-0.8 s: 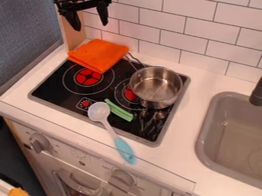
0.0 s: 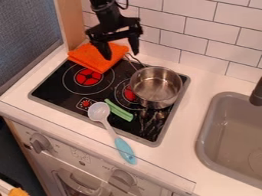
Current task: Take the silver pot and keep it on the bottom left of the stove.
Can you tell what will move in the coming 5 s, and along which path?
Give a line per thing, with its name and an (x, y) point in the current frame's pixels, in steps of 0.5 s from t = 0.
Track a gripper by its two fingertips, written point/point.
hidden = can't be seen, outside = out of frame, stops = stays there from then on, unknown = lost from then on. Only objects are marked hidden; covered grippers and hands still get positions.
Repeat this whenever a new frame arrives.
silver pot: (155, 86) (155, 86) (155, 86) (159, 84) (164, 84) (155, 72) (107, 66) (62, 70) (54, 79) (55, 84) (55, 84)
black robot gripper: (108, 59)/(136, 54) (127, 76)/(153, 74) (126, 90)/(149, 92) (134, 91)/(142, 91) (139, 90)/(144, 90) (130, 76)/(135, 76) (83, 74)/(88, 73) (35, 79)/(41, 77) (30, 89)/(36, 87) (27, 94)/(42, 92) (21, 91)/(46, 87)

